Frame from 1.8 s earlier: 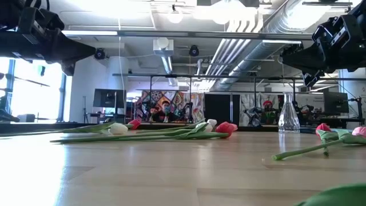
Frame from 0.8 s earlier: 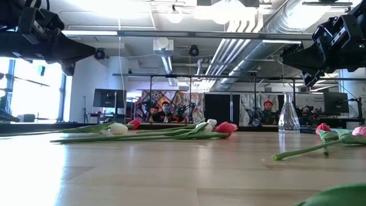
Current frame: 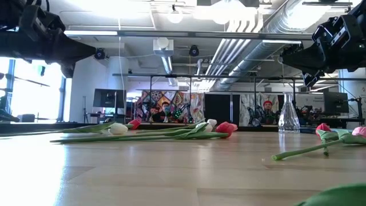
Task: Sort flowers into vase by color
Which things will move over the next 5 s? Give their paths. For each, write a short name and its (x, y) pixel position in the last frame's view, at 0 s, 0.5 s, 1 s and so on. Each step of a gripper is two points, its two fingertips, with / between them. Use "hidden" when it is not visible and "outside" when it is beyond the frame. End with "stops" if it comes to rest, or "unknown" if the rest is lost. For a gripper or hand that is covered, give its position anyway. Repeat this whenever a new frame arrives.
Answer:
red tulip: (114, 126) (114, 126) (114, 126) (114, 126) (114, 126) (114, 126) (114, 126) (129, 101) (148, 68) (163, 41) (168, 37)
robot's left gripper: (97, 52)/(97, 52) (101, 51)/(101, 51) (117, 48)/(117, 48) (132, 72)/(136, 69) (111, 109)/(117, 108) (103, 123)/(108, 124) (108, 132)/(112, 133) (113, 121)/(113, 121) (154, 63)/(154, 63) (175, 28)/(175, 28) (182, 13)/(182, 13)
robot's right gripper: (283, 61)/(283, 61) (283, 60)/(283, 60) (279, 63)/(279, 63) (278, 61)/(278, 62) (278, 58)/(279, 73) (273, 62)/(274, 77) (271, 59)/(272, 74) (271, 54)/(271, 62) (246, 18)/(246, 25) (188, 10)/(194, 26) (181, 7)/(186, 20)

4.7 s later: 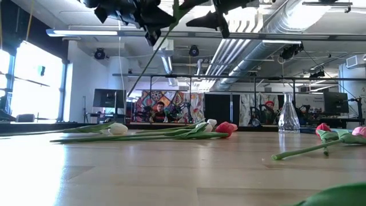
red tulip: (165, 37) (170, 38) (175, 39) (172, 41) (164, 41) hidden hidden hidden hidden hidden hidden
robot's left gripper: (176, 22)/(176, 22) (183, 13)/(183, 13) (186, 17)/(186, 17) (188, 14)/(188, 9) (189, 9)/(189, 9) outside outside outside outside outside outside
robot's right gripper: (181, 9)/(187, 24) (181, 8)/(184, 15) (183, 13)/(183, 13) (182, 7)/(182, 7) outside/(183, 2) outside outside/(205, 4) outside/(206, 8) outside/(202, 5) outside/(199, 0) outside/(205, 12)

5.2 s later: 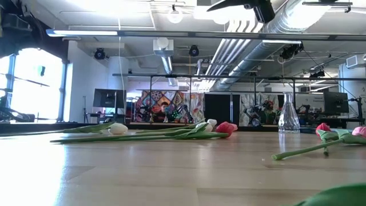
red tulip: (170, 136) (170, 136) (170, 136) (170, 136) (170, 136) (170, 136) (170, 136) (170, 136) (170, 136) (170, 136) (191, 138)
white tulip: (156, 134) (156, 134) (156, 134) (156, 134) (156, 134) (156, 134) (156, 134) (156, 134) (156, 134) (156, 134) (174, 138)
robot's left gripper: outside outside outside outside outside outside outside outside (68, 2)/outside (91, 21)/(89, 8) (110, 26)/(111, 14)
robot's right gripper: outside/(205, 11) (195, 49)/(213, 67) (189, 65)/(208, 83) (182, 55)/(200, 75) (202, 76)/(225, 93) (286, 89)/(316, 89) (305, 105)/(326, 100) (264, 115)/(280, 114) (219, 118)/(237, 124) (208, 134)/(226, 141) (219, 135)/(219, 135)

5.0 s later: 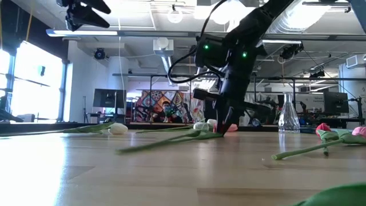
red tulip: (191, 138) (190, 104) (154, 32) (149, 23) (148, 23) hidden hidden hidden hidden hidden hidden
robot's left gripper: (110, 26)/(111, 14) (114, 17)/(115, 4) (148, 3)/outside outside outside outside outside outside outside outside outside
robot's right gripper: (219, 135)/(219, 135) (202, 82)/(202, 82) outside outside outside outside outside outside outside outside outside

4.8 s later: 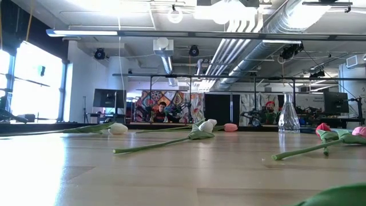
red tulip: (325, 136) (325, 136) (325, 136) (325, 136) (325, 136) (325, 137) (313, 136) (224, 38) (151, 11) (133, 16) (126, 19)
pink tulip: (335, 142) (335, 142) (335, 142) (335, 142) (335, 142) (335, 142) (340, 143) (326, 141) stops
robot's left gripper: outside outside outside outside outside (94, 23)/(93, 10) (102, 36)/(104, 26) (114, 21)/(114, 9) (134, 8)/outside outside outside
robot's right gripper: outside outside outside (295, 54)/(317, 55) (321, 126)/(343, 123) (314, 145)/(334, 145) (297, 135)/(298, 135) (195, 37)/(195, 37) outside outside outside

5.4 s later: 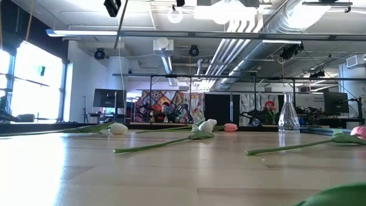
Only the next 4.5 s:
robot's right gripper: outside outside/(159, 6) outside/(164, 10) outside/(172, 14) outside/(174, 13) outside/(176, 15) outside/(174, 14) outside/(173, 13) outside/(172, 15) outside/(167, 9)

